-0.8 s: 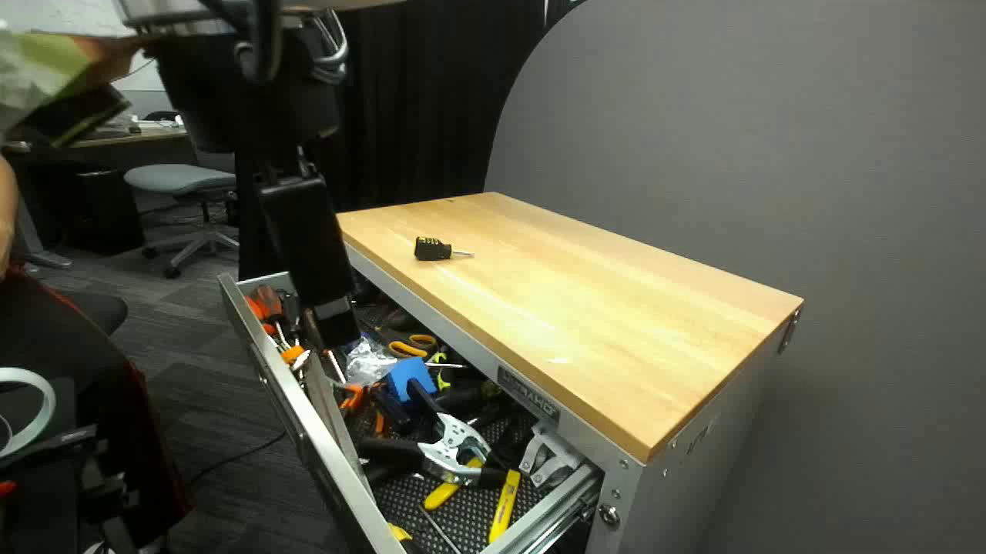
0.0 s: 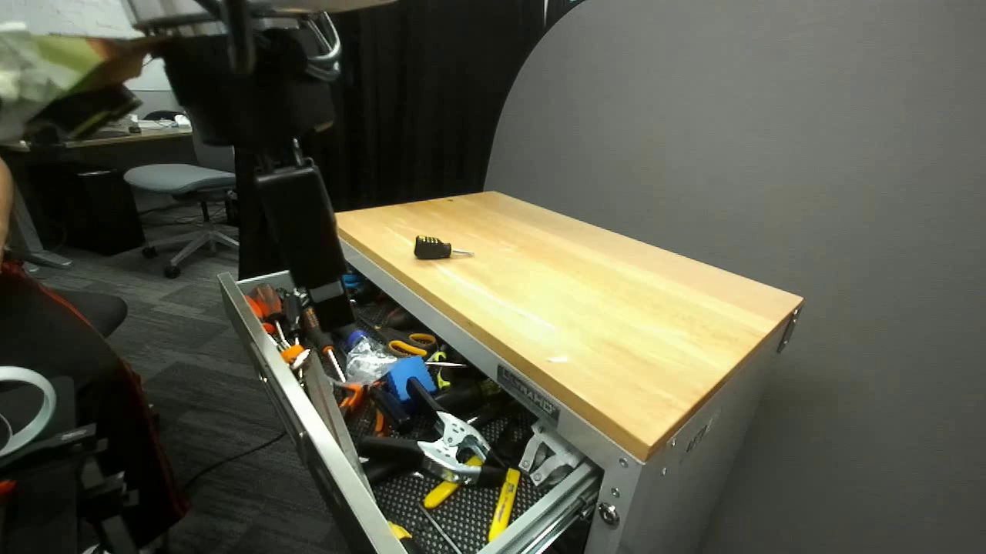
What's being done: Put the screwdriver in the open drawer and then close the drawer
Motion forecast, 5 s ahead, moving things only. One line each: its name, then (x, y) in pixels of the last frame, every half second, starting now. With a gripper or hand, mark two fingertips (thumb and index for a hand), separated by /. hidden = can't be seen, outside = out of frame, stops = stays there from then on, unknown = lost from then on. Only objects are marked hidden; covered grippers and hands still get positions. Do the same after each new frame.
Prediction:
stubby black and yellow screwdriver: (437, 249) (437, 249) (437, 249) (437, 249) (437, 249) (437, 249) (437, 249) (437, 249) (441, 248) (433, 256) (388, 283)
human hand: outside outside (8, 275)/(2, 293) (8, 276)/(2, 294) (13, 279)/(8, 299) (18, 282)/(13, 303) (21, 284)/(16, 305) (21, 286)/(18, 306) (20, 286)/(17, 306) (14, 285)/(11, 306) (11, 285)/(8, 305)
gripper: (340, 328)/(322, 277) (298, 253)/(299, 233) (283, 265)/(290, 247) (334, 249)/(333, 226) (389, 243)/(380, 213) (426, 224)/(413, 197) (419, 247)/(407, 221) (433, 261)/(425, 240) (443, 260)/(439, 250) (435, 265)/(432, 258) (383, 297)/(379, 291)

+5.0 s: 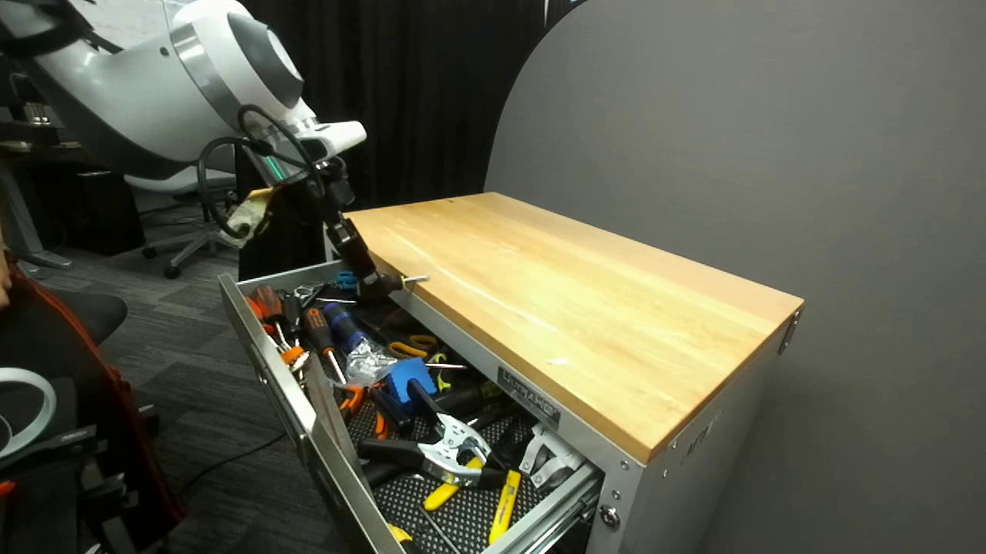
stubby black and yellow screwdriver: (388, 283) (351, 341) (344, 353) (345, 353) (351, 350) (362, 345) (381, 335) (396, 328) hidden hidden hidden
metal tool drawer: (394, 403) (394, 403) (394, 403) (396, 403) (402, 401) (414, 397) (434, 391) (465, 382) (486, 376) (492, 375) (498, 373)
gripper: (383, 297)/(379, 291) (339, 334)/(332, 325) (326, 356)/(305, 336) (268, 412)/(238, 394) (293, 430)/(285, 425) (285, 453)/(284, 452) (319, 411)/(319, 410) (367, 369)/(367, 368) (391, 356)/(391, 354) (400, 346)/(400, 344) (392, 359)/(387, 345)

